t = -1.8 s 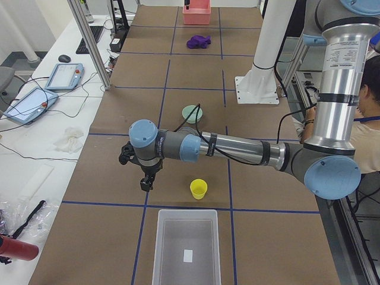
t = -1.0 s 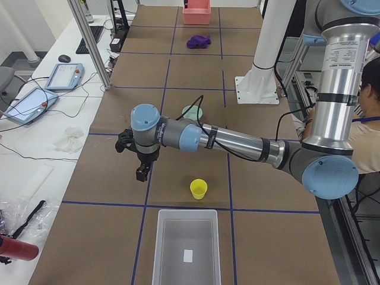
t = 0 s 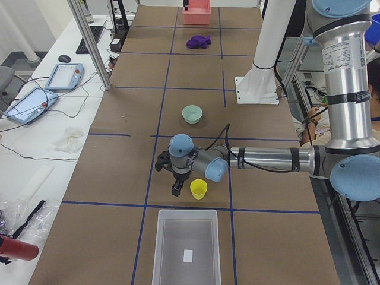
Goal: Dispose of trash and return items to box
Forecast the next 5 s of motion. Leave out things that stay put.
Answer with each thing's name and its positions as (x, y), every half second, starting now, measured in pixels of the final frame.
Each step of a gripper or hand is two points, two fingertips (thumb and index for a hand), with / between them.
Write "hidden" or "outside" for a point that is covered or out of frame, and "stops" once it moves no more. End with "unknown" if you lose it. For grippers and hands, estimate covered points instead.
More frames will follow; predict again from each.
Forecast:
yellow cup: (199, 189) (199, 189) (199, 189) (199, 188) (196, 184) (183, 198) (170, 211) (176, 228) (188, 244) (190, 237) (191, 234)
green handheld device: hidden hidden (326, 102) hidden hidden hidden hidden hidden (335, 99) (335, 99) hidden
hand on the left: (322, 109)/(321, 106) (324, 107)/(321, 103) (326, 104)/(323, 100) (328, 101)/(327, 97) (329, 101)/(328, 97) (332, 100)/(331, 96) (335, 100)/(334, 96) (335, 100)/(335, 96) (335, 100)/(335, 96) (335, 100)/(334, 96) (332, 101)/(331, 97)
robot's left gripper: (177, 193)/(185, 177) (189, 200)/(196, 183) (192, 204)/(200, 188) (193, 204)/(199, 192) (192, 189)/(192, 188) (178, 175)/(178, 174) (163, 205)/(163, 205) (166, 249)/(166, 248) (182, 252)/(182, 251) (187, 241)/(187, 240) (182, 240)/(186, 230)
robot's right gripper: (185, 10)/(184, 7) (185, 11)/(184, 7) (186, 12)/(184, 8) (186, 12)/(184, 8) (186, 13)/(185, 10) (190, 22)/(188, 19) (194, 29)/(192, 26) (195, 31)/(193, 27) (194, 32)/(192, 28) (195, 34)/(192, 29) (195, 37)/(193, 32)

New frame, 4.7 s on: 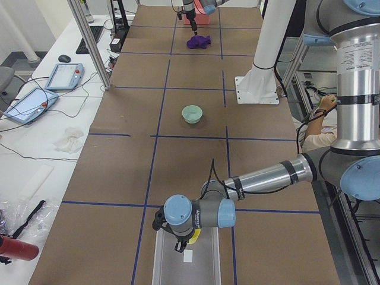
pale green bowl: (192, 114) (192, 114) (192, 114) (192, 114) (192, 114) (192, 114) (192, 114) (192, 114) (191, 112) (188, 106) (165, 105)
purple cloth: (198, 42) (198, 42) (198, 42) (198, 42) (193, 29) (188, 16) (194, 6) (198, 3) stops
green handheld device: (335, 99) hidden hidden hidden hidden (324, 100) (323, 101) (324, 102) (325, 102) (324, 102) (326, 99)
hand on the left: (335, 100)/(334, 96) (330, 101)/(329, 97) (325, 103)/(324, 99) (320, 104)/(319, 100) (321, 104)/(318, 101) (322, 104)/(318, 101) (323, 105)/(319, 102) (325, 106)/(320, 102) (326, 107)/(320, 102) (324, 106)/(320, 101) (324, 103)/(321, 99)
hand on the right: outside outside outside outside outside (326, 106)/(327, 102) (325, 102)/(322, 99) (326, 102)/(321, 99) (328, 101)/(323, 98) (328, 99)/(325, 96) (329, 97)/(326, 93)
robot's left gripper: (187, 241)/(188, 238) (176, 234)/(183, 221) (162, 198)/(171, 182) (163, 163)/(170, 147) (178, 142)/(182, 127) (187, 128)/(187, 115) (188, 127)/(189, 115) (192, 127)/(193, 118) (193, 125)/(193, 122) (189, 117)/(189, 116) (161, 111)/(161, 111)
robot's right gripper: (195, 35)/(192, 31) (195, 38)/(193, 33) (195, 42)/(193, 36) (195, 41)/(194, 39) (191, 31)/(191, 31) (188, 6)/(188, 6) outside outside outside outside outside

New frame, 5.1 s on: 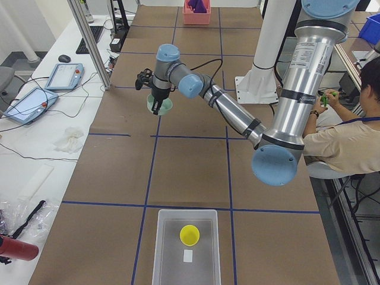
pale green bowl: (160, 105) (167, 159) (174, 214) (181, 261) (184, 269) (188, 277) stops
hand on the right: (329, 97)/(326, 92) (330, 100)/(329, 95) (330, 103)/(331, 99) (331, 105)/(334, 102) (332, 106)/(335, 102) (334, 107)/(336, 102) outside outside outside outside (327, 105)/(330, 100)
robot's left gripper: (156, 115)/(156, 114) (149, 165)/(149, 164) (155, 237)/(155, 236) (176, 279)/(176, 278) outside (165, 271)/(172, 252) (155, 195)/(162, 179) (166, 166)/(171, 149) (177, 167)/(181, 149) (170, 182)/(177, 165) (166, 189)/(173, 171)
robot's right gripper: outside outside (188, 1)/outside (188, 2)/outside (189, 3)/(187, 0) (188, 3)/outside (186, 1)/outside (187, 5)/(186, 0) (188, 6)/(187, 2) (192, 5)/(191, 1) (193, 8)/(192, 3)

